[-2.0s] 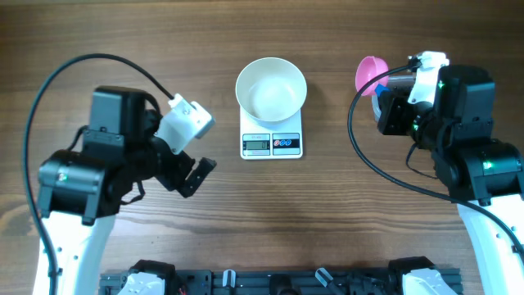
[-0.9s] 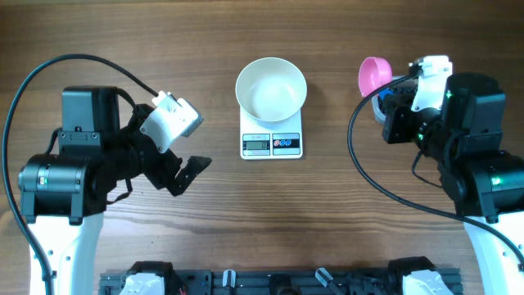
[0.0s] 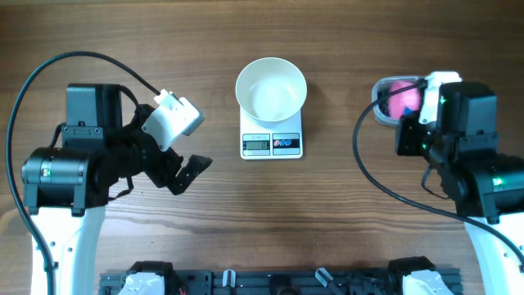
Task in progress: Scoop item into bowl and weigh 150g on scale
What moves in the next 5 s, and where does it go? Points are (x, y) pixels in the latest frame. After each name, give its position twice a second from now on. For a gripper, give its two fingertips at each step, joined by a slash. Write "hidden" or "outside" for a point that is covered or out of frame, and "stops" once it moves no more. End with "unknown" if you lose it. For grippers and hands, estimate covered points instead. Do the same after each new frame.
pink scoop with blue handle: (404, 102) (431, 101) (422, 93) hidden hidden hidden hidden hidden hidden (411, 105) (411, 105)
robot's right gripper: (411, 118)/(413, 118) (430, 118)/(431, 118) (424, 108)/(425, 108) (405, 107)/(406, 107) (415, 98)/(416, 98) (421, 101)/(423, 101) (408, 106)/(409, 106) (409, 107)/(410, 107) (414, 110)/(415, 110) (411, 115)/(412, 115) (417, 116)/(418, 116)

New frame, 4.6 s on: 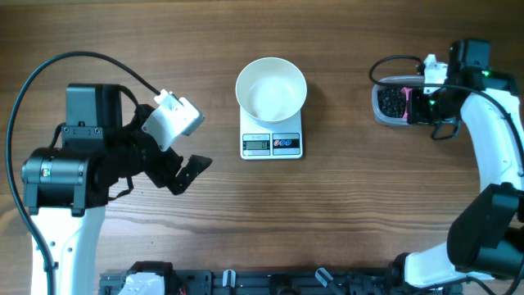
pink scoop with blue handle: (411, 105) (411, 105) (411, 105) (411, 104) (412, 104) (412, 103) (413, 103) (421, 103) (419, 97) (414, 91) (384, 77)
robot's right gripper: (412, 116)/(413, 116) (416, 116)/(417, 117) (410, 118)/(411, 118) (413, 120)/(414, 120) (414, 116)/(415, 116) (413, 117)/(413, 117) (416, 115)/(417, 116) (428, 118)/(429, 119) (434, 116)/(435, 117) (431, 109)/(431, 110) (393, 96)/(393, 96)

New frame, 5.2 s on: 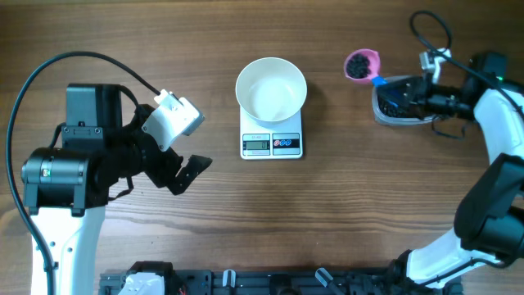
pink scoop with blue handle: (366, 70) (328, 56) (308, 63) (290, 70) (287, 75) (286, 76) (286, 77) (286, 77) (286, 77) (286, 75) (287, 73)
robot's right gripper: (377, 89)/(377, 90) (343, 80)/(343, 80) (307, 92)/(307, 92) stops

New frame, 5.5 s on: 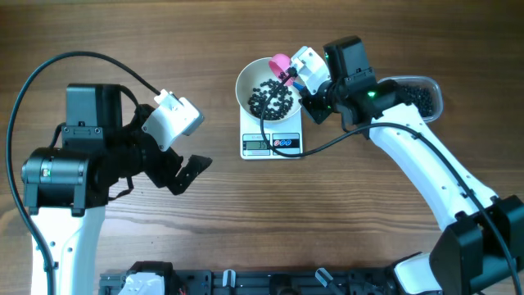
pink scoop with blue handle: (285, 73) (284, 73) (283, 73) (329, 66) hidden hidden hidden hidden hidden hidden (404, 105)
robot's right gripper: (303, 92)/(304, 92) (305, 92)/(305, 91) (301, 94)/(301, 93) (340, 92)/(341, 91) (425, 103)/(426, 103) (415, 116)/(416, 115) (418, 111)/(419, 111) (404, 114)/(405, 114) (397, 117)/(398, 117) (397, 121)/(398, 121) (402, 123)/(403, 124)

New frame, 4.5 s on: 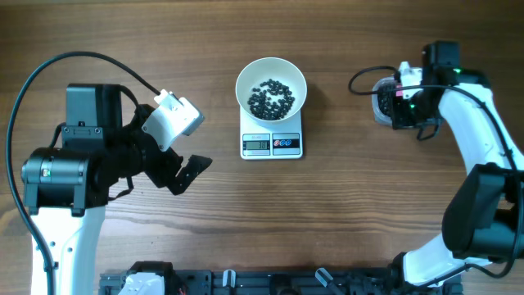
pink scoop with blue handle: hidden (404, 105) (405, 106) (404, 106) (405, 102) (408, 107) (413, 108) (414, 105) (416, 103) (418, 100) (412, 88)
robot's right gripper: (397, 121)/(398, 121) (402, 123)/(403, 124) (402, 123)/(403, 124) (398, 124)/(398, 124) (400, 119)/(400, 119) (404, 124)/(405, 125) (412, 127)/(412, 128) (410, 127)/(411, 127) (412, 125)/(413, 125) (417, 119)/(417, 119) (410, 108)/(410, 109)

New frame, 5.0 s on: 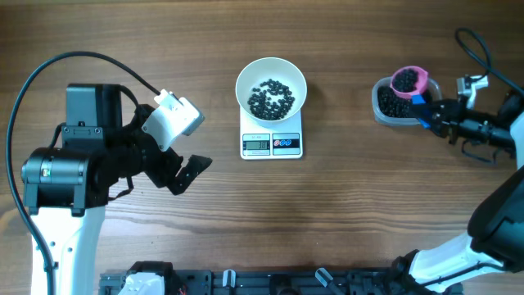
pink scoop with blue handle: (412, 88) (357, 68) (311, 61) (292, 65) (290, 68) (288, 69) (284, 68) (282, 66) (345, 43) (391, 77) hidden
robot's right gripper: (410, 108)/(410, 109) (363, 88)/(363, 88) (310, 92)/(310, 92) (303, 94)/(303, 93) (304, 94)/(305, 94) (305, 95)/(306, 94) (305, 93)/(305, 92) (303, 90)/(304, 89) (356, 79)/(357, 79) (412, 114)/(413, 114) (422, 117)/(423, 117)

